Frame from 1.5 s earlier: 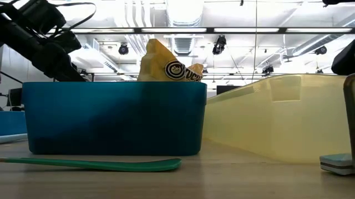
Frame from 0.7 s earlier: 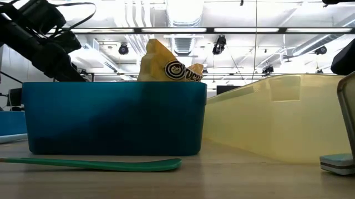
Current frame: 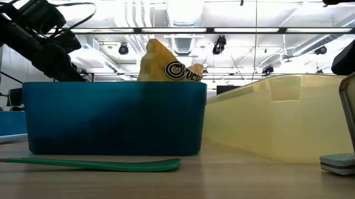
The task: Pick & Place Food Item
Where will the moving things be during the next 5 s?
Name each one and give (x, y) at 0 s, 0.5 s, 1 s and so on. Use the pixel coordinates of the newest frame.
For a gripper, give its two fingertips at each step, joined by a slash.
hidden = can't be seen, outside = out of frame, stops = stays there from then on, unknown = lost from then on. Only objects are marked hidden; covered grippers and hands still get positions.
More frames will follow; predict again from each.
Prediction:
rectangular tin can: (354, 119) (354, 120) (354, 120) (354, 120) (354, 120) (354, 120) (354, 108) (354, 80) (352, 51) (328, 22) (281, 28)
robot's right gripper: outside outside outside outside outside outside outside outside outside outside/(345, 14) (280, 24)/(272, 30)

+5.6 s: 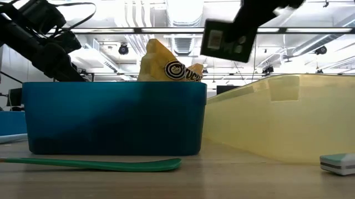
rectangular tin can: (229, 41) (210, 54) (199, 59) hidden hidden hidden hidden hidden hidden hidden hidden
robot's right gripper: (227, 41)/(227, 39) (207, 53)/(212, 51) (196, 57)/(202, 56) (172, 53)/(176, 52) (195, 72)/(201, 73) (196, 83)/(203, 84) (197, 92)/(204, 93) (198, 96)/(206, 97) (198, 97)/(205, 98) (198, 96)/(206, 97) (195, 95)/(209, 97)

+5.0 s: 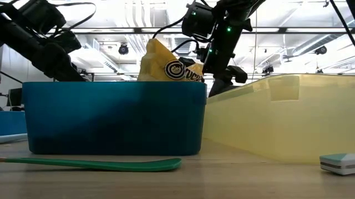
robot's right gripper: (195, 95)/(209, 97) (194, 90)/(207, 92) (193, 76)/(205, 76) (199, 73)/(209, 71) (209, 70)/(216, 71) (225, 68)/(230, 70) (222, 64)/(225, 69) (191, 72)/(191, 69) (174, 83)/(173, 75) (172, 96)/(170, 88) (171, 96)/(173, 90)

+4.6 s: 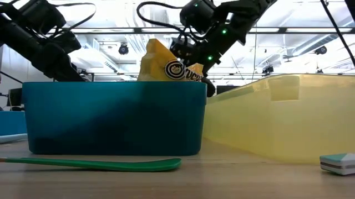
robot's right gripper: (171, 98)/(169, 89) (172, 97)/(173, 91) (172, 96)/(173, 90) (166, 87)/(170, 84) (162, 73)/(165, 72) (158, 74)/(162, 69) (158, 67)/(162, 63) (151, 78)/(154, 72) (150, 88)/(153, 82) (153, 97)/(155, 90) (156, 100)/(159, 93)

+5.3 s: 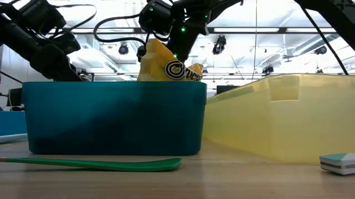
robot's right gripper: (155, 99)/(158, 93) (156, 97)/(156, 97) (151, 89)/(151, 89) (151, 73)/(151, 73) (154, 63)/(154, 63) (162, 58)/(162, 58) (163, 69)/(164, 69) (159, 82)/(159, 82) (161, 84)/(161, 84) (159, 84)/(165, 85) (158, 70)/(165, 71)

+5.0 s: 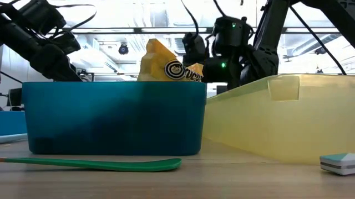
robot's right gripper: (158, 70)/(165, 71) (170, 52)/(176, 53) (196, 58)/(201, 60) (217, 60)/(221, 61) (224, 74)/(229, 75) (220, 84)/(224, 85) (218, 105)/(222, 106) (215, 105)/(219, 106) (215, 106)/(219, 107) (217, 111)/(222, 112) (222, 119)/(226, 119)

